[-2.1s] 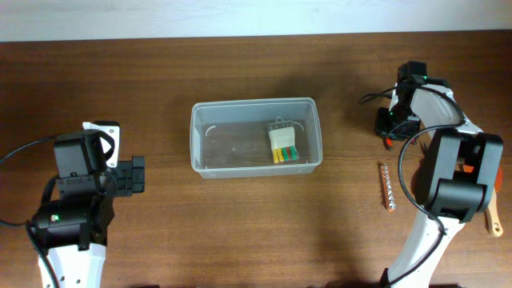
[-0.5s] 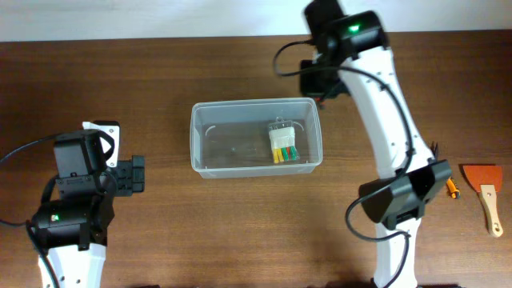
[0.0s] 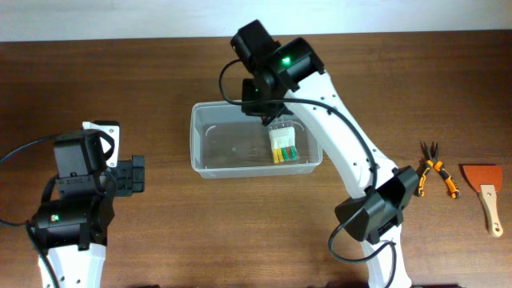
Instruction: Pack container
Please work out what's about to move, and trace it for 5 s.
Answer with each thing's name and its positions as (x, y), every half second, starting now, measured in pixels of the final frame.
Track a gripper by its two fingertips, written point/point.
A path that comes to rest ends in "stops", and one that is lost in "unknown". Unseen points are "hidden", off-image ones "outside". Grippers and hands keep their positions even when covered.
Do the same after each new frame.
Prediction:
small red-handled cutters: (271, 112) (266, 124) (261, 135) (256, 141) (251, 148) stops
right gripper: (263, 112)/(278, 106) (259, 125)/(272, 119) (258, 130)/(273, 122) (270, 108)/(297, 101) (282, 87)/(320, 79) (344, 60)/(393, 59) (410, 66)/(456, 71) (414, 98)/(457, 103) (392, 135)/(433, 137) (376, 162)/(414, 162) (374, 165)/(412, 164)

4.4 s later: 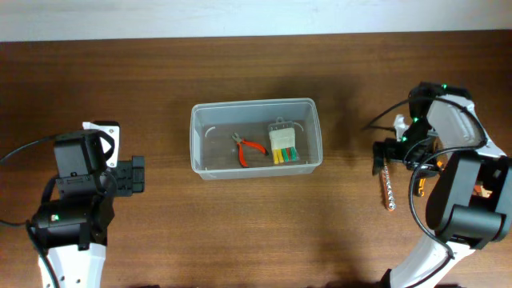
orange rail of metal sockets: (387, 186) (387, 186) (387, 186) (387, 186) (387, 186) (387, 186) (387, 186) (387, 185) (389, 162) (350, 91) (275, 96)
right gripper: (376, 162)/(414, 162) (375, 165)/(412, 163) (373, 167)/(410, 165) (372, 170)/(408, 166) (373, 171)/(408, 167) (380, 172)/(393, 171) (382, 172)/(389, 171) (382, 172)/(389, 170) (384, 148)/(391, 147) (342, 79)/(350, 76) (262, 91)/(268, 86)

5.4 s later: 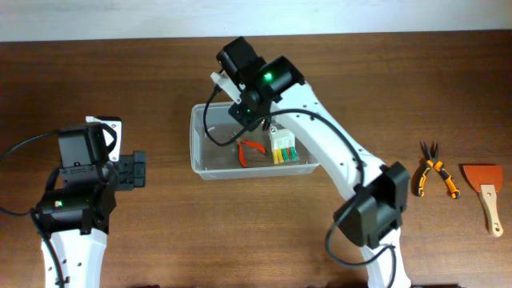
orange rail of metal sockets: (255, 118) (250, 134) (252, 143) (250, 149) stops
right gripper: (242, 114)/(247, 108) (238, 131)/(243, 125) (241, 140)/(245, 134) (239, 147)/(245, 139) (233, 142)/(249, 119) (291, 108)/(324, 84) (398, 83)/(444, 78) (421, 98)/(465, 102) (413, 123)/(453, 130) (405, 148)/(441, 158) (401, 156)/(436, 168)

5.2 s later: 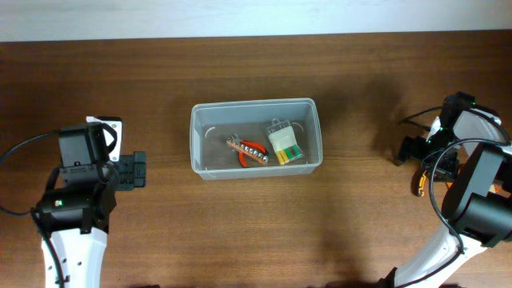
right gripper: (401, 155)/(436, 166) (402, 155)/(437, 166) (408, 157)/(444, 166) (410, 156)/(446, 165) (409, 155)/(445, 165) (407, 156)/(443, 166) (406, 158)/(441, 167) (405, 158)/(440, 167) (404, 158)/(439, 167) (407, 159)/(439, 167) (420, 163)/(439, 167)

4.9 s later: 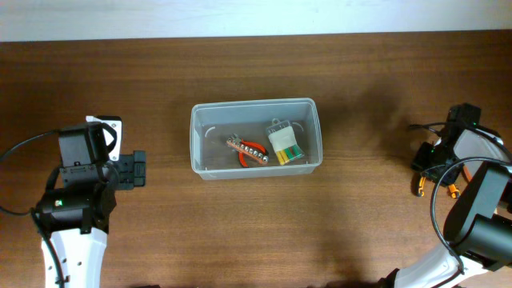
orange and black long-nose pliers: (436, 170) (438, 171) (450, 155) (455, 111) (377, 107) (300, 135) (285, 142) stops
clear pack of coloured bits: (284, 142) (284, 142) (284, 142) (284, 142) (282, 145) (278, 150) stops
right gripper: (419, 162)/(439, 167) (425, 164)/(438, 167) (437, 147)/(452, 151) (443, 106)/(459, 107) (365, 98)/(385, 87) (287, 118)/(314, 95) (327, 107)/(366, 93) (410, 104)/(453, 107) (472, 118)/(510, 131) (486, 124)/(510, 138) (482, 126)/(510, 134)

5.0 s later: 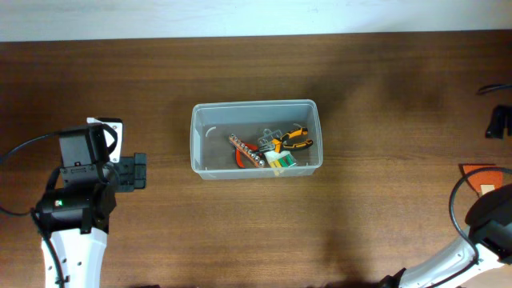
right gripper: (482, 126)/(510, 134) (498, 150)/(510, 164) outside (477, 171)/(510, 184) (470, 175)/(510, 185) (465, 183)/(502, 188) (463, 187)/(500, 190) (461, 190)/(498, 193) stops

